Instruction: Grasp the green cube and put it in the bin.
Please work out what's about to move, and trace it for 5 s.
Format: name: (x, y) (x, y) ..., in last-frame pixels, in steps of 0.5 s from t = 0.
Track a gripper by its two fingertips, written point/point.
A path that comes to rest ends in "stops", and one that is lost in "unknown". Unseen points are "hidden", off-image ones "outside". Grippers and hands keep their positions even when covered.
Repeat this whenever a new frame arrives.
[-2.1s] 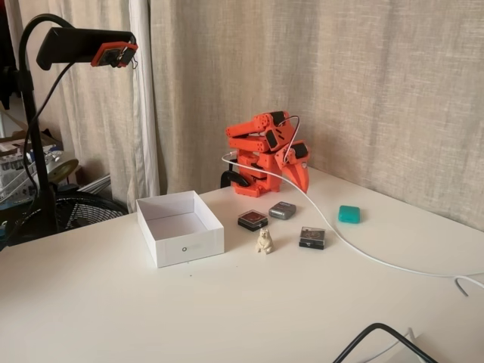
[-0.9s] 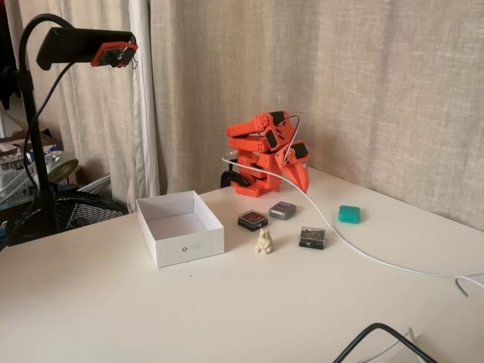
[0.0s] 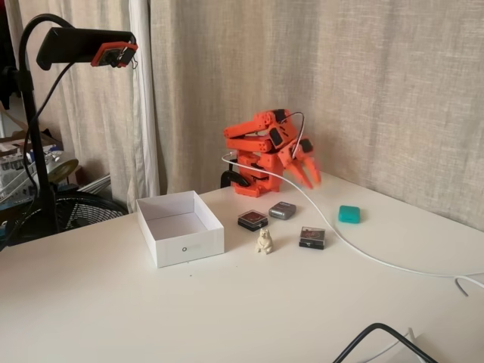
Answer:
gripper: (312, 189)/(317, 186) (344, 133)/(384, 102) (334, 153)/(382, 147) (330, 185)/(361, 190) (330, 193)/(362, 197) (332, 205)/(364, 209) (332, 209)/(363, 213) (333, 213)/(364, 219) (336, 215)/(364, 221) stops

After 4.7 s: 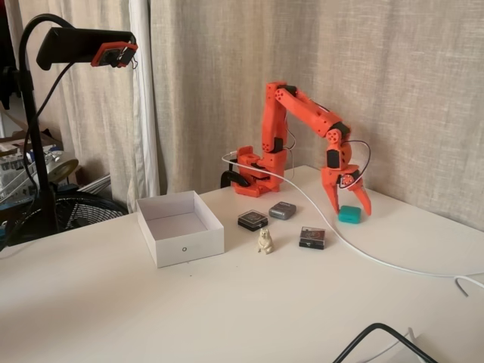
teal green case: (349, 214) (349, 214) (348, 215) (344, 208) (343, 201) (342, 201) (352, 182) (301, 164) (230, 168) (198, 183) (179, 211)
gripper: (337, 213)/(365, 219) (339, 215)/(366, 220) (338, 217)/(356, 222) (338, 217)/(351, 220) (337, 218)/(341, 219) (341, 218)/(345, 219) (356, 200)/(360, 201) (292, 177)/(294, 178) (220, 179)/(218, 179) (187, 200)/(184, 201) (173, 203)/(160, 203)

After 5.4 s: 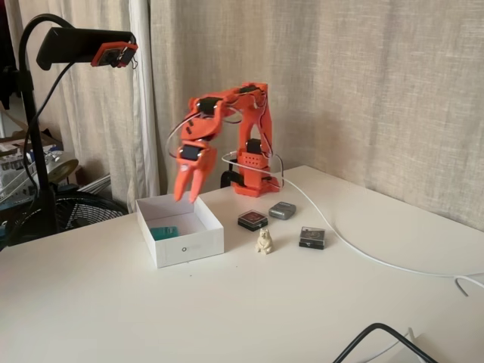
gripper: (196, 203)/(183, 201) (353, 148)/(371, 129) (322, 172)/(340, 157) (308, 191)/(327, 182) (308, 191)/(308, 191) stops

